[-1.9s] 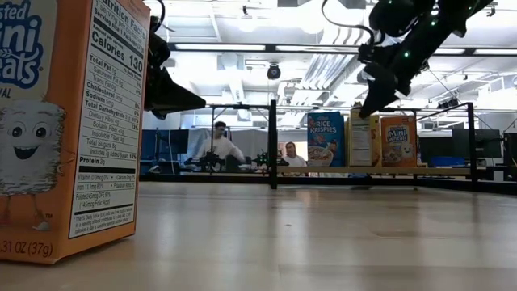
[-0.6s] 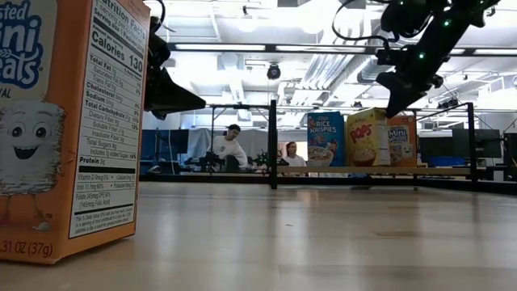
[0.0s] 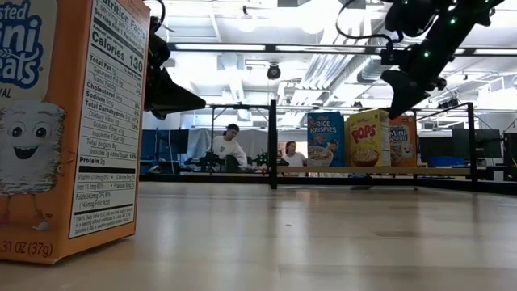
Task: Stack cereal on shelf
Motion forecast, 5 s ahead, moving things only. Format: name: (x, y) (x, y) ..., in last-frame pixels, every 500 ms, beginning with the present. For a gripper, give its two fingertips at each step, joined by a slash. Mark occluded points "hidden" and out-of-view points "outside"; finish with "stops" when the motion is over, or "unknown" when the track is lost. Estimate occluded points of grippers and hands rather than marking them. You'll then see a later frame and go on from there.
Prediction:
orange Mini Wheats box: (39, 115) (39, 115) (39, 115) (39, 115) (39, 115) (39, 115) (39, 115) (39, 115) (39, 115) (42, 114) (130, 84)
robot's right gripper: (390, 118)/(391, 118) (384, 114)/(385, 113) (370, 92)/(371, 92) (325, 114)/(326, 114) (328, 122)/(329, 122) (313, 101)/(316, 104) (263, 16)/(276, 57) outside outside/(93, 14) outside/(118, 56) outside/(102, 26)

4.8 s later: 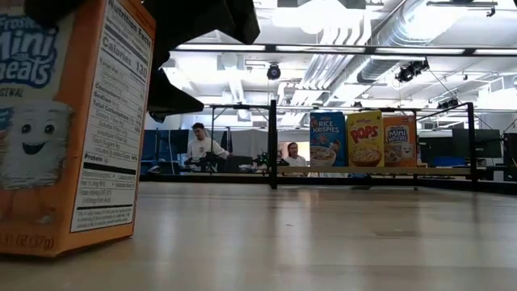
orange Mini Wheats box: (47, 112) (256, 40) (366, 64) (411, 119) (405, 135) (404, 138) stops
robot's right gripper: (56, 21)/(117, 65) outside (375, 53)/(373, 54) (420, 103)/(420, 102) (405, 125)/(406, 123) (399, 112)/(403, 108) (418, 117)/(420, 116) (416, 128)/(416, 128) (415, 120)/(416, 119) (366, 121)/(366, 121) (369, 128)/(370, 128)

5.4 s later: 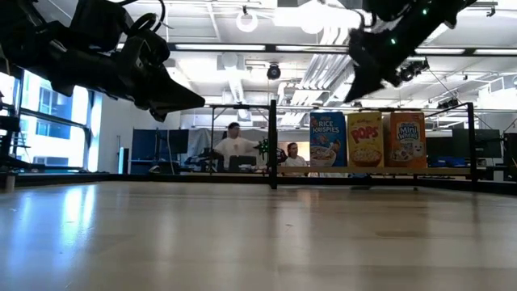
robot's left gripper: (205, 85)/(205, 85) (205, 85)/(205, 85) (205, 85)/(205, 85) (206, 74)/(206, 74) (204, 55)/(204, 55) (171, 57)/(171, 57) (159, 68)/(159, 68) (139, 58)/(139, 58) stops
robot's right gripper: (347, 104)/(348, 104) (312, 118)/(313, 118) (320, 121)/(321, 121) (317, 84)/(317, 84) (355, 58)/(355, 58) (391, 45)/(391, 45) (398, 62)/(398, 62) (393, 77)/(393, 77) (392, 88)/(392, 88) stops

